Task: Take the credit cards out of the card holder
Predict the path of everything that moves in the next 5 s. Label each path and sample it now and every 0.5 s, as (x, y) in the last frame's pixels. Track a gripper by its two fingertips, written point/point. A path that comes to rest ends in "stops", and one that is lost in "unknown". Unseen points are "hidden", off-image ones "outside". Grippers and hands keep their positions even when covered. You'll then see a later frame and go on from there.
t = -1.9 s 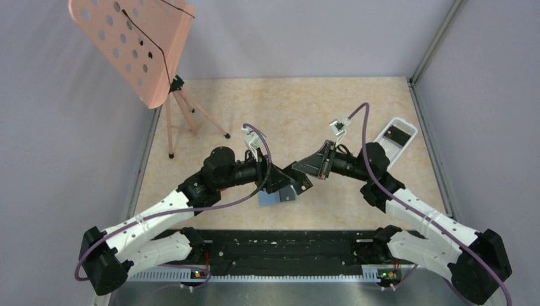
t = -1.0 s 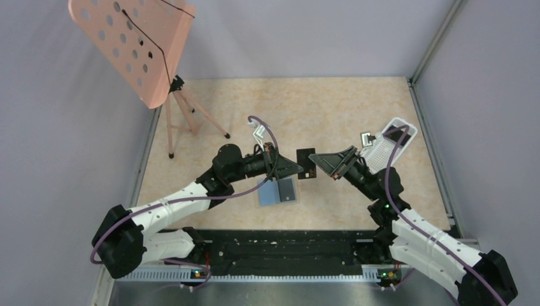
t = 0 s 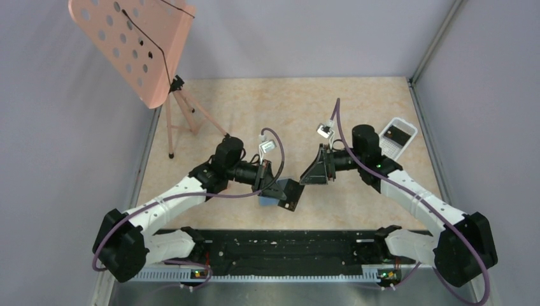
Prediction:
black credit card with gold chip: (291, 195) (292, 196) (318, 156) (375, 136) (397, 132) (402, 134) (398, 132) stops
robot's left gripper: (286, 197)/(286, 197) (287, 198)/(287, 198) (275, 180)/(288, 188) (236, 157)/(259, 166) (227, 161)/(251, 168) stops
robot's right gripper: (299, 182)/(300, 178) (295, 184)/(295, 184) (317, 150)/(317, 150) (374, 128)/(374, 128) (413, 128)/(413, 128) (408, 128)/(408, 128) (408, 126)/(408, 126) (405, 128)/(405, 128) (406, 127)/(406, 128) (402, 132)/(404, 135) (405, 135)/(407, 139)

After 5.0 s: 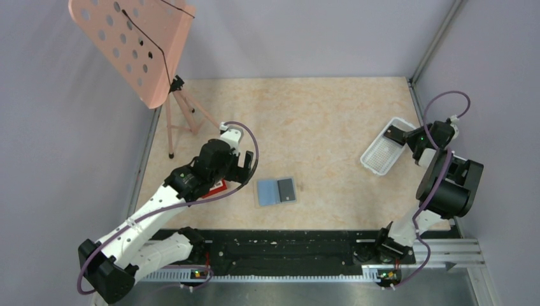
robot's left gripper: (226, 162)/(249, 170) (226, 165)/(250, 173) (235, 175)/(255, 181) (228, 173)/(249, 179) (227, 172)/(248, 178) (226, 172)/(248, 178) (226, 172)/(248, 178) (237, 183)/(255, 186) (255, 193)/(262, 193) (259, 197)/(261, 197) (259, 199)/(261, 199)
robot's right gripper: (406, 134)/(408, 139) (413, 126)/(416, 130) (386, 134)/(387, 135) (387, 149)/(388, 149) (392, 149)/(393, 149) (394, 147)/(395, 147) (395, 144)/(395, 144) (372, 131)/(374, 132) (308, 169)/(312, 170) (292, 179)/(299, 181) (290, 189)/(296, 190)

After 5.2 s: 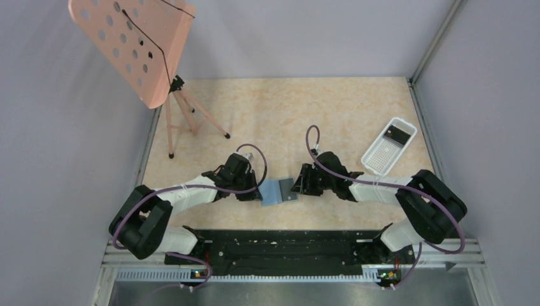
black credit card: (288, 189) (287, 188) (286, 187) (285, 187) (285, 187) (286, 187) (285, 187) (283, 188) (279, 189) (274, 190) (273, 192)
robot's right gripper: (291, 190)/(298, 192) (288, 189)/(295, 190) (286, 186)/(290, 187) (284, 189)/(289, 190) (283, 190)/(289, 190) (285, 188)/(291, 187) (286, 188)/(289, 188) (278, 187)/(282, 187) (275, 190)/(280, 189) (273, 193)/(280, 192) (281, 192)/(290, 191)

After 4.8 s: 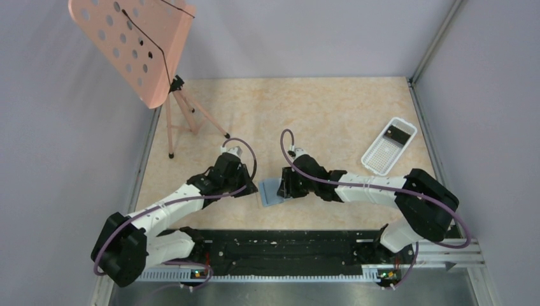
robot's left gripper: (254, 190)/(257, 190) (249, 188)/(252, 187) (232, 179)/(235, 178) (232, 182)/(237, 181) (250, 196)/(254, 195) (258, 197)/(261, 196) stops
robot's right gripper: (278, 193)/(285, 192) (276, 195)/(289, 192) (266, 193)/(281, 188) (270, 191)/(277, 188) (269, 193)/(275, 191) (275, 196)/(280, 195) (277, 193)/(286, 192) (291, 190)/(300, 189) (291, 182)/(303, 181) (275, 189)/(290, 187) (272, 191)/(287, 189)

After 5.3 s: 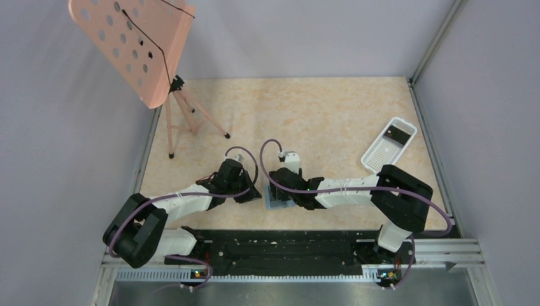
blue card holder: (283, 195) (283, 196) (286, 200) (290, 198) (290, 199) stops
black credit card: (277, 195) (276, 196) (279, 200) (283, 200) stops
robot's left gripper: (259, 197)/(261, 196) (259, 197)/(260, 197) (258, 199)/(259, 198) (274, 190)/(276, 189) (284, 192)/(285, 192) (295, 193)/(296, 193) (296, 187)/(298, 187) (278, 187)/(280, 187) (273, 199)/(274, 199) stops
robot's right gripper: (271, 191)/(286, 189) (276, 190)/(285, 188) (287, 193)/(288, 193) (293, 191)/(293, 191) (288, 190)/(289, 190) (291, 182)/(300, 183) (301, 183)/(306, 182) (296, 192)/(300, 191) (290, 197)/(294, 197) stops

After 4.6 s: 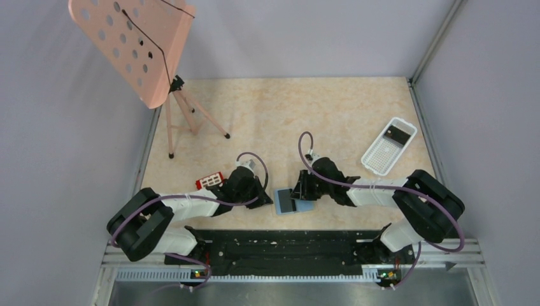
black credit card: (287, 200) (287, 200) (290, 197) (292, 196) (293, 194) (297, 186) (302, 179) (302, 178) (301, 178) hidden (295, 169)
robot's left gripper: (271, 202)/(272, 201) (273, 202)/(273, 201) (273, 200)/(273, 200) (273, 200)/(274, 200) (272, 199)/(272, 199) (269, 199)/(270, 199) (274, 177)/(281, 180) (287, 177)/(294, 192) (293, 179)/(298, 193) (296, 184)/(296, 184) (292, 171)/(292, 171)
robot's right gripper: (290, 196)/(294, 196) (290, 195)/(291, 195) (294, 189)/(294, 189) (298, 190)/(298, 190) (297, 190)/(297, 190) (307, 183)/(307, 183) (310, 173)/(310, 173) (309, 172)/(309, 172) (308, 173)/(308, 173) (307, 175)/(308, 177) (310, 169)/(313, 169)

